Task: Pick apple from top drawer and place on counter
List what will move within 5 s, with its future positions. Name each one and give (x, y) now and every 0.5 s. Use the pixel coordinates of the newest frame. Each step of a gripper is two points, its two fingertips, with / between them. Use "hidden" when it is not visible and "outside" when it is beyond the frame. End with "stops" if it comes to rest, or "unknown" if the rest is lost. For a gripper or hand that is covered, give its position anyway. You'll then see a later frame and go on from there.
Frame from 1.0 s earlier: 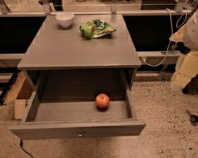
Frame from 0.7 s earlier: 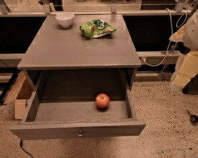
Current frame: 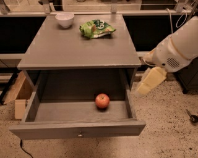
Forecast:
red apple: (102, 101) (102, 101) (102, 101) (102, 101) (102, 101) (102, 101) (102, 101) (102, 101) (102, 101) (106, 97) (109, 94)
robot gripper: (138, 95)/(144, 57) (119, 94)/(132, 63) (116, 95)/(129, 65) (113, 101)/(125, 72) (107, 108)/(117, 79) (103, 110)/(113, 82) (101, 111)/(110, 85) (99, 111)/(107, 88) (97, 112)/(105, 91) (102, 107)/(107, 88) (106, 102)/(110, 84)

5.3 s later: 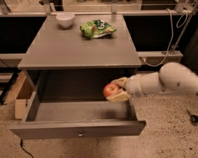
red apple: (112, 91) (116, 86) (120, 81) (121, 72) (114, 54) (105, 44) (97, 41) (94, 41) (93, 41) stops
robot gripper: (108, 99)/(112, 82) (113, 94)/(116, 77) (118, 89)/(120, 71) (118, 80)/(120, 62) (111, 61)/(113, 44) (102, 50)/(105, 36) (93, 46)/(99, 33) (90, 45)/(95, 33) (88, 45)/(94, 33) (88, 45)/(94, 33) (91, 46)/(97, 33)

